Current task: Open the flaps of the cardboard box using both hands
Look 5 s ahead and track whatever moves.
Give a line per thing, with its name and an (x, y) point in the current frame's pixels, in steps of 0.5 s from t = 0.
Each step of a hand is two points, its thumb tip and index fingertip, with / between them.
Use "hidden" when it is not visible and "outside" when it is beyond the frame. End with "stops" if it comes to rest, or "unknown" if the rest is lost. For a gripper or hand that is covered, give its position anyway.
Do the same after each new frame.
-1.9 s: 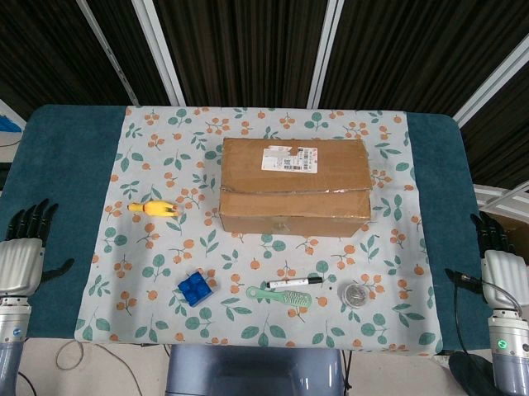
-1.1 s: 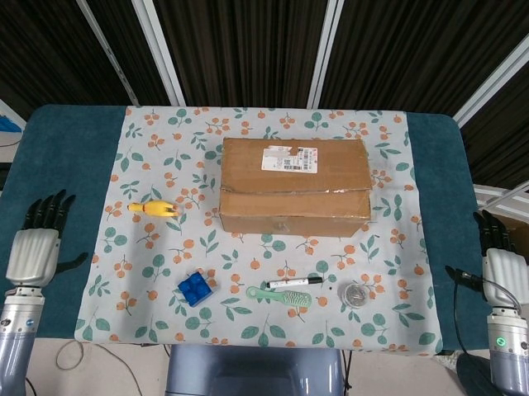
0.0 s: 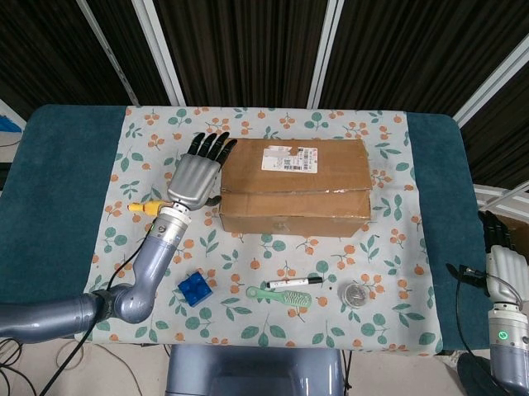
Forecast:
brown cardboard box: (295, 187) (295, 187) (295, 186) (296, 177) (296, 166) (296, 160) (295, 183) (295, 187) stops
left hand: (220, 198)/(236, 140) (239, 191)/(255, 139) (257, 162)/(275, 108) (265, 127)/(284, 75) (274, 116)/(292, 67) (278, 114)/(296, 69) (282, 113)/(301, 71) (272, 128)/(297, 91) (257, 146)/(281, 117) (254, 161)/(278, 133) (257, 165)/(281, 139)

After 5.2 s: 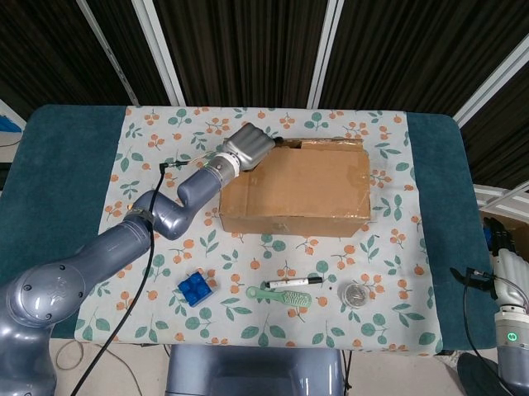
brown cardboard box: (295, 187) (295, 187) (296, 187) (297, 187) (297, 188) (296, 192) (295, 201) (295, 201) (295, 201) (295, 201) (287, 203)
left hand: (259, 167)/(282, 141) (259, 164)/(281, 141) (252, 168)/(287, 142) (248, 180)/(295, 151) (248, 200)/(305, 176) (251, 227)/(313, 207) (257, 229)/(307, 208) (279, 212)/(309, 191) (303, 210)/(323, 199) (299, 213)/(321, 201) (292, 211)/(312, 199)

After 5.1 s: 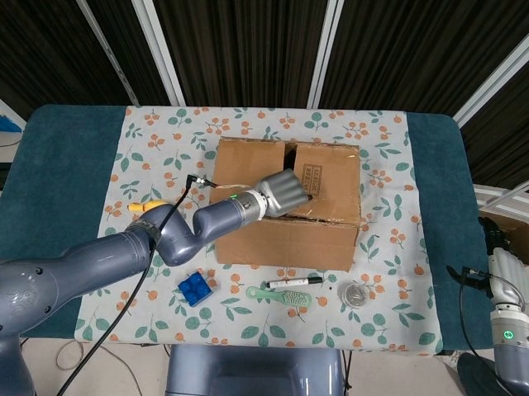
brown cardboard box: (286, 203) (279, 204) (279, 201) (278, 201) (275, 200) (270, 198) (271, 201) (274, 204) stops
left hand: (291, 210)/(311, 198) (286, 204)/(307, 191) (269, 186)/(288, 172) (246, 168)/(265, 153) (221, 164)/(241, 147) (193, 163)/(213, 145) (169, 170)/(194, 139) (147, 179)/(178, 133) (99, 219)/(97, 156) (82, 232)/(68, 169) (76, 236)/(56, 175)
right hand: (447, 266)/(479, 218) (448, 266)/(480, 217) (447, 266)/(479, 218) (446, 266)/(478, 218) (446, 266)/(478, 218) (446, 267)/(477, 218) (446, 267)/(477, 218) (446, 266)/(477, 218) (452, 260)/(483, 210) (430, 221)/(441, 170) (393, 179)/(378, 133)

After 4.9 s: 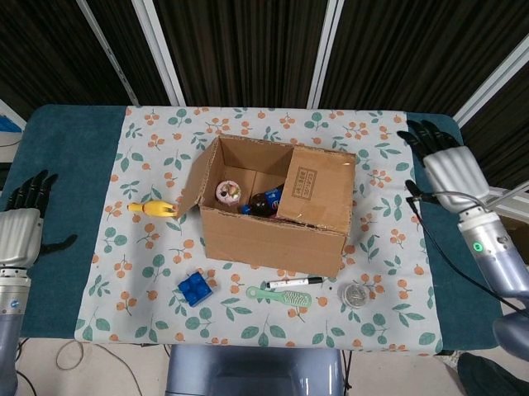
brown cardboard box: (274, 204) (274, 204) (274, 204) (274, 204) (274, 204) (274, 204) (276, 204) (276, 204) (277, 203) (280, 202) (285, 201)
left hand: (76, 237)/(57, 176) (74, 234)/(53, 172) (74, 233)/(52, 171) (74, 233)/(53, 171) (74, 233)/(54, 171) (76, 233)/(57, 171) (79, 235)/(62, 173) (81, 236)/(64, 173) (83, 237)/(67, 174) stops
right hand: (407, 182)/(398, 133) (341, 172)/(312, 138) (291, 188)/(269, 166) (282, 207)/(261, 182) (280, 209)/(262, 184) (292, 207)/(277, 184) (296, 205)/(279, 177) (298, 201)/(276, 170) (313, 198)/(296, 163) (325, 196)/(311, 159) (336, 191)/(324, 153)

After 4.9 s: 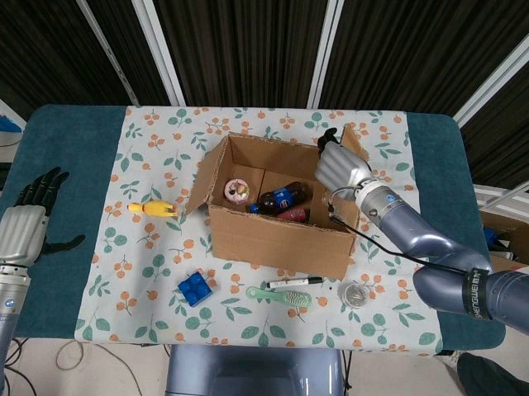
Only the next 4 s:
brown cardboard box: (283, 202) (295, 197) (298, 195) (299, 195) (301, 195) (308, 196) (303, 197) stops
left hand: (84, 237)/(69, 173) (85, 237)/(69, 174) (86, 238)/(71, 175) (88, 239)/(73, 176) (88, 239)/(75, 177) (91, 241)/(78, 177) (92, 242)/(79, 178) (88, 241)/(76, 177) (69, 254)/(55, 193)
right hand: (333, 192)/(321, 154) (346, 187)/(336, 149) (356, 185)/(342, 155) (373, 181)/(363, 149) (389, 180)/(381, 148) (412, 185)/(407, 153) (421, 204)/(416, 172) (431, 213)/(433, 164) (463, 249)/(472, 186)

